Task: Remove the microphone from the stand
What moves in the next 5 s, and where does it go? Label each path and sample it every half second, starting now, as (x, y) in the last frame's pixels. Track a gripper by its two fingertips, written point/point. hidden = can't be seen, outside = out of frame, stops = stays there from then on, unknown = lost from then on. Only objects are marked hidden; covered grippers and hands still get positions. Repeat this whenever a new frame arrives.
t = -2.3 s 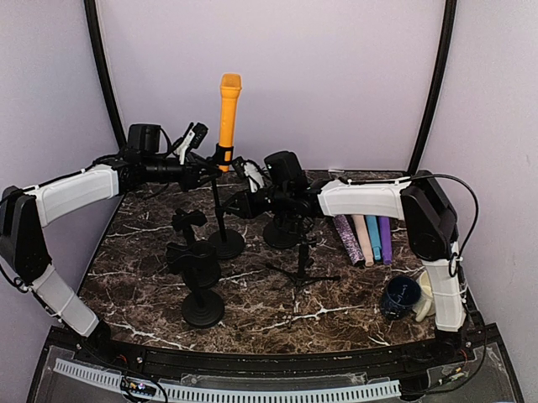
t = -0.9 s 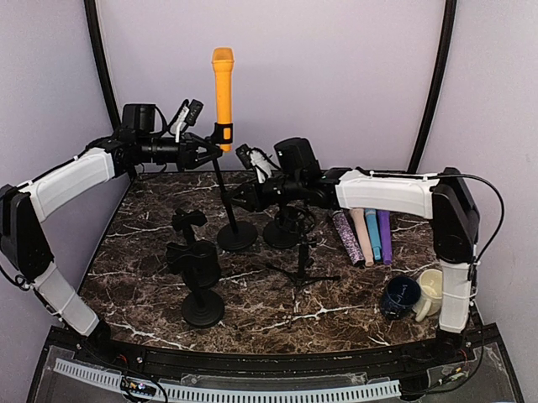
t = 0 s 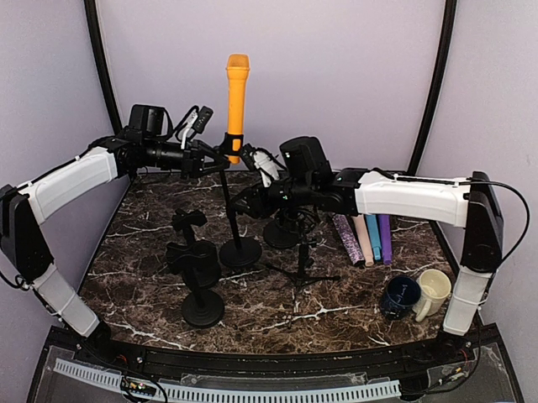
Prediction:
orange microphone: (236, 107) (235, 106) (235, 104) (235, 104) (236, 104) (237, 107) (236, 107) (232, 99) (226, 87) (221, 78) (220, 76)
black round-base microphone stand: (233, 213) (232, 212) (232, 211) (231, 211) (231, 210) (233, 213) (232, 214) (231, 207) (229, 197) (228, 188) (228, 187)
robot's left gripper: (227, 160)/(228, 163) (227, 160)/(228, 163) (227, 158)/(228, 162) (226, 159)/(227, 162) (226, 159)/(227, 162) (226, 161)/(227, 164) (227, 162)/(228, 164) (222, 148)/(224, 151) (218, 137)/(220, 140) stops
robot's right gripper: (231, 204)/(242, 197) (236, 208)/(244, 202) (234, 212)/(241, 207) (234, 210)/(239, 207) (235, 210)/(237, 208) (237, 213)/(239, 210) (234, 219)/(239, 207) (239, 182)/(266, 161) (217, 174)/(241, 182) (225, 179)/(243, 192) (226, 187)/(240, 197)

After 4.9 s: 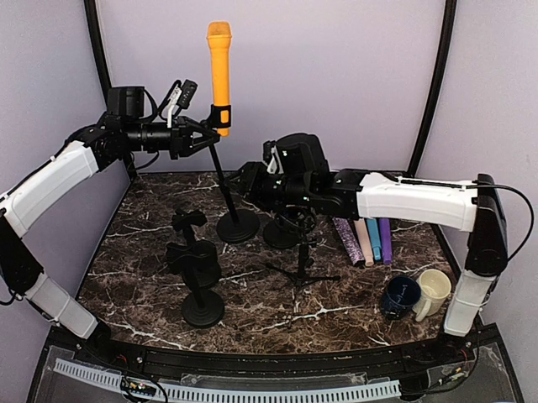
robot's right gripper: (227, 181)/(241, 193) (224, 180)/(238, 192) (224, 178)/(236, 189) (226, 180)/(232, 186) (227, 178)/(235, 183) (229, 187)/(238, 187) (231, 198)/(239, 194) (228, 179)/(253, 176) (234, 188)/(249, 194) (232, 186)/(242, 192) (233, 186)/(239, 190)

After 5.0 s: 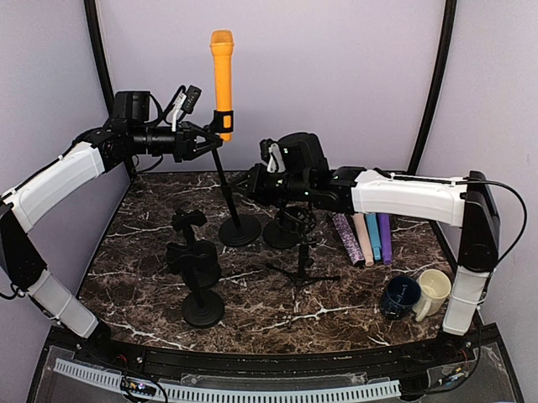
orange microphone: (223, 83) (223, 83) (222, 83) (222, 83) (225, 85) (230, 90) (233, 95) (238, 114) (252, 131) (262, 134) (263, 135)
black round-base microphone stand: (230, 192) (229, 191) (229, 190) (230, 191) (231, 195) (233, 201) (235, 206) (235, 216) (240, 225) stops
robot's left gripper: (219, 139)/(221, 142) (218, 138)/(220, 141) (218, 138)/(220, 141) (218, 139)/(220, 142) (220, 140)/(222, 143) (223, 146)/(225, 149) (225, 150)/(226, 152) (231, 172)/(232, 175) (235, 182)/(237, 187) (229, 175)/(234, 191) (232, 164)/(238, 182)
robot's right gripper: (233, 186)/(239, 189) (232, 185)/(237, 188) (232, 185)/(236, 188) (232, 186)/(235, 188) (235, 189)/(238, 189) (232, 200)/(236, 197) (229, 209)/(239, 197) (252, 175)/(280, 162) (269, 175)/(295, 170) (257, 167)/(285, 165) (247, 146)/(278, 148)

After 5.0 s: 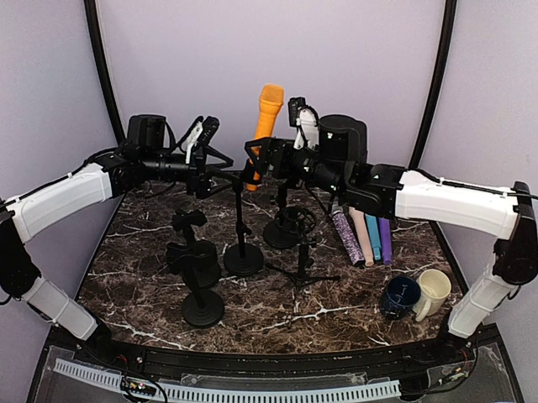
orange microphone: (263, 135) (263, 135) (263, 138) (262, 143) (261, 150) (261, 149) (261, 149) (261, 149) (261, 148) (254, 123) (243, 92)
black round-base microphone stand: (241, 228) (241, 228) (241, 229) (241, 232) (241, 235) (241, 235) (241, 235) (241, 235) (241, 234) (239, 212) (241, 189)
robot's left gripper: (232, 164)/(238, 182) (241, 171)/(244, 180) (242, 177)/(243, 182) (241, 184)/(243, 188) (240, 190)/(242, 195) (240, 188)/(242, 192) (240, 187)/(242, 191) (238, 184)/(244, 198) (241, 196)/(244, 201) (238, 182)/(241, 187) (232, 146)/(236, 150)
robot's right gripper: (247, 146)/(278, 148) (249, 136)/(272, 136) (252, 139)/(264, 138) (251, 146)/(263, 145) (249, 155)/(261, 153) (260, 173)/(293, 170) (261, 184)/(292, 182) (262, 188)/(293, 186) (264, 190)/(295, 189) (259, 184)/(290, 183) (245, 178)/(270, 184)

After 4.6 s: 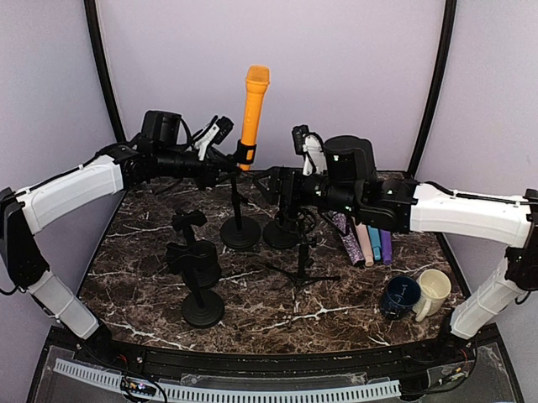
orange microphone: (252, 116) (243, 92) (242, 93) (241, 92) (241, 92) (246, 100) (249, 103) (247, 99) (239, 89) (236, 84) (235, 81)
black round-base microphone stand: (239, 206) (241, 190) (241, 193) (241, 192) (241, 192) (244, 200) (245, 205) (244, 201) (244, 193) (244, 188) (245, 186)
robot's left gripper: (237, 166)/(240, 171) (232, 147)/(236, 151) (232, 149)/(236, 152) (232, 148)/(236, 152) (232, 148)/(236, 151) (234, 152)/(238, 156) (237, 160)/(240, 163) (236, 156)/(239, 158) (233, 149)/(237, 152) (230, 138)/(235, 141) (230, 138)/(235, 141)
robot's right gripper: (253, 180)/(284, 180) (243, 180)/(267, 189) (232, 184)/(249, 193) (234, 185)/(243, 191) (237, 186)/(243, 189) (240, 195)/(245, 194) (246, 205)/(248, 203) (243, 208)/(265, 187) (260, 173)/(287, 177) (243, 182)/(258, 199) (241, 179)/(251, 193)

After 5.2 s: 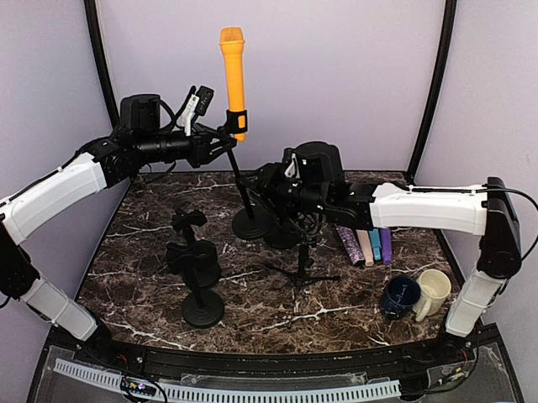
orange microphone: (235, 81) (235, 82) (236, 85) (238, 89) stops
black round-base microphone stand: (245, 186) (245, 187) (245, 191) (246, 196) (246, 200) stops
robot's left gripper: (231, 138)/(235, 141) (231, 139)/(235, 142) (230, 139)/(235, 142) (232, 142)/(236, 145) (232, 149)/(237, 151) stops
robot's right gripper: (243, 178)/(251, 191) (243, 179)/(248, 187) (247, 183)/(249, 186) (245, 185)/(253, 190) (248, 196)/(266, 199) (247, 204)/(268, 203) (235, 199)/(255, 197) (239, 207)/(254, 204) (240, 210)/(253, 208) (245, 209)/(250, 208) (246, 212)/(251, 210)

